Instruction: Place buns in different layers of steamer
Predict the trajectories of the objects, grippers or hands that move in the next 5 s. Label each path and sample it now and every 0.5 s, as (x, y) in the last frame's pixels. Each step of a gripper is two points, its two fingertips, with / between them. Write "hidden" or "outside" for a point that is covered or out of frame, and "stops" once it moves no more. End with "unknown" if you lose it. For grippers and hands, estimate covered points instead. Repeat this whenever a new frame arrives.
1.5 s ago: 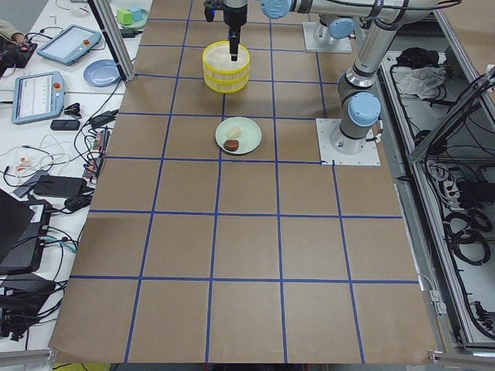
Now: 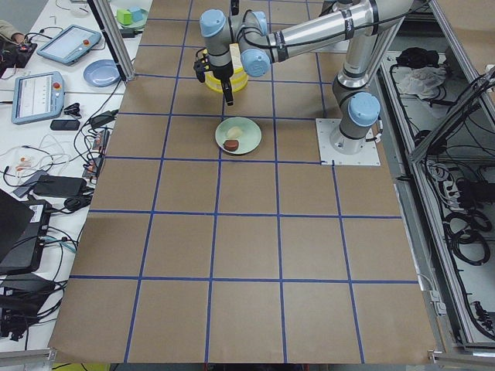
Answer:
white bun: (234, 132) (234, 132) (234, 132) (229, 127) (224, 123) (218, 101) (213, 79) hidden (229, 73) hidden hidden
yellow steamer layer: (226, 60) (226, 60) (226, 60) (228, 45) (230, 31) (232, 24) (232, 23) (232, 24) (232, 25) (230, 37) (229, 49)
left gripper: (230, 106)/(230, 100) (232, 119)/(233, 114) (233, 132)/(236, 127) (228, 127)/(230, 123) (223, 123)/(225, 119) (217, 101)/(220, 97) (217, 76)/(219, 72) (222, 69)/(225, 65) (224, 65)/(226, 59) (223, 89)/(225, 83) (222, 117)/(223, 110)
right gripper: (234, 15)/(234, 11) (232, 31)/(232, 27) (230, 47)/(230, 43) (229, 32)/(229, 29) (228, 18)/(228, 15) (227, 11)/(227, 8) (228, 11)/(228, 8) (228, 11)/(228, 8) (228, 13)/(228, 10) (229, 24)/(229, 21) (229, 36)/(229, 33)

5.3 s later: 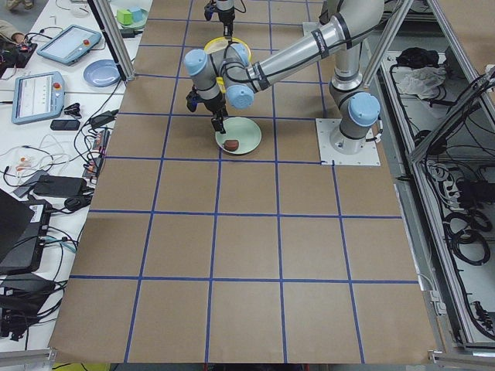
brown bun: (231, 145) (231, 145) (229, 139) (223, 121) (218, 102) (222, 71) (225, 53) hidden hidden hidden (234, 48)
left gripper: (221, 134)/(222, 127) (227, 142)/(228, 136) (228, 142)/(231, 136) (222, 123)/(225, 118) (217, 103)/(219, 98) (221, 73)/(223, 68) (225, 54)/(227, 49) (229, 50)/(232, 46) (229, 56)/(231, 51) (226, 64)/(227, 59) (224, 73)/(224, 68)
right gripper: (230, 43)/(230, 40) (230, 46)/(230, 42) (230, 47)/(230, 43) (230, 47)/(230, 43) (231, 46)/(231, 42) (232, 38)/(232, 34) (233, 32)/(233, 29) outside outside outside outside

